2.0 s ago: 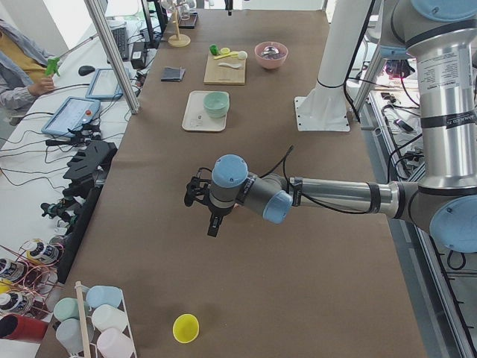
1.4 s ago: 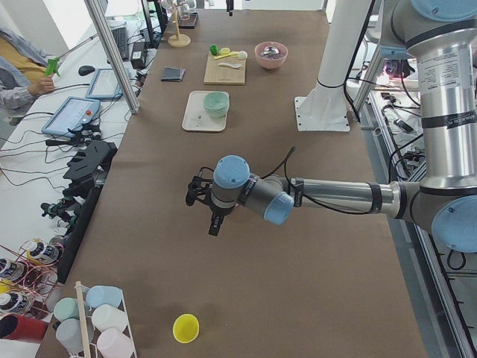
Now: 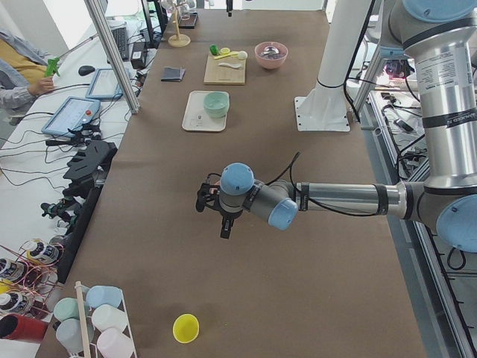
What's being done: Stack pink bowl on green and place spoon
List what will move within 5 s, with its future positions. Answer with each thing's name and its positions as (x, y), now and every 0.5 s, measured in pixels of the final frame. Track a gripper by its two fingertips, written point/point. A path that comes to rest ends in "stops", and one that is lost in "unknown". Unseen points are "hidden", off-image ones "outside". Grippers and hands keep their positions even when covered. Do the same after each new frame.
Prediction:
left gripper: (224, 239)/(225, 236) (224, 227)/(225, 223) (223, 215)/(224, 211) (223, 197)/(223, 193) (221, 158)/(222, 154) (220, 118)/(220, 115) (223, 102)/(223, 100) (225, 100)/(225, 98) (225, 100)/(225, 98) (222, 102)/(222, 99) (219, 104)/(219, 101)
right gripper: (230, 17)/(230, 16) (229, 20)/(229, 18) (228, 23)/(228, 21) (227, 27)/(227, 25) (226, 38)/(226, 36) (225, 49)/(225, 47) (223, 55)/(223, 53) stops

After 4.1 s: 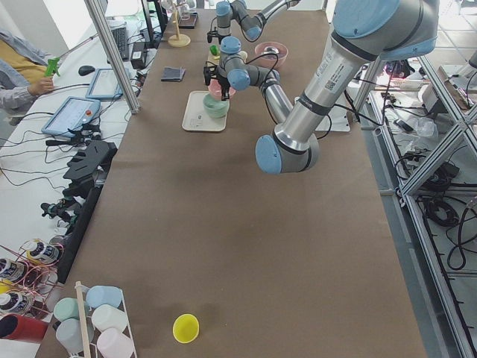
small pink bowl: (221, 89) (219, 95) (216, 101) hidden hidden hidden hidden (216, 101) stops
white spoon: hidden hidden hidden hidden (206, 85) (207, 87) (209, 91) (210, 95) stops
left gripper: (225, 100)/(225, 98) (222, 102)/(222, 100) (219, 105)/(219, 102) (215, 122)/(216, 119) (212, 140)/(212, 137) (210, 154)/(210, 151) (209, 165)/(209, 162) (207, 177)/(208, 174) (212, 195)/(213, 192) (219, 216)/(220, 213) (224, 233)/(225, 230)
right gripper: (224, 57)/(224, 54) (224, 56)/(224, 53) (224, 55)/(224, 53) (216, 67)/(216, 65) (208, 79)/(208, 76) (207, 74)/(207, 72) (213, 55)/(213, 53) (218, 36)/(218, 34) (222, 25)/(222, 24) (225, 18)/(225, 16) (227, 12)/(227, 10)

